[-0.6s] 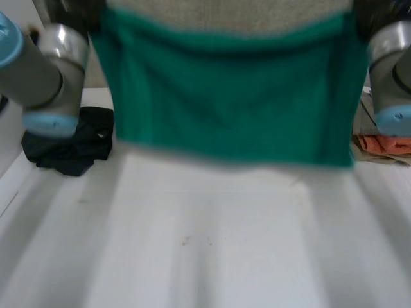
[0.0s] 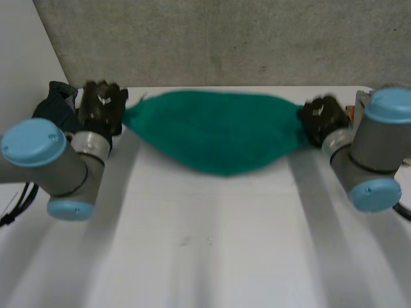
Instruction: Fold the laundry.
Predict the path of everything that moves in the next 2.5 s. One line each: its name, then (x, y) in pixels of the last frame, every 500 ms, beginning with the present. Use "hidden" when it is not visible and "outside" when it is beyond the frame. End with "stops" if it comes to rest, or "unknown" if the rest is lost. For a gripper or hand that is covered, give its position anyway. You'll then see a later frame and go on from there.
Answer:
green towel: (217, 130) (239, 147) (240, 150) (233, 193) (235, 189) (234, 185)
left black-gloved robot hand: (124, 118) (112, 125) (108, 137) (93, 198) (116, 171) (126, 165)
right black-gloved robot hand: (306, 132) (331, 188) (334, 185) (368, 211) (342, 163) (336, 148)

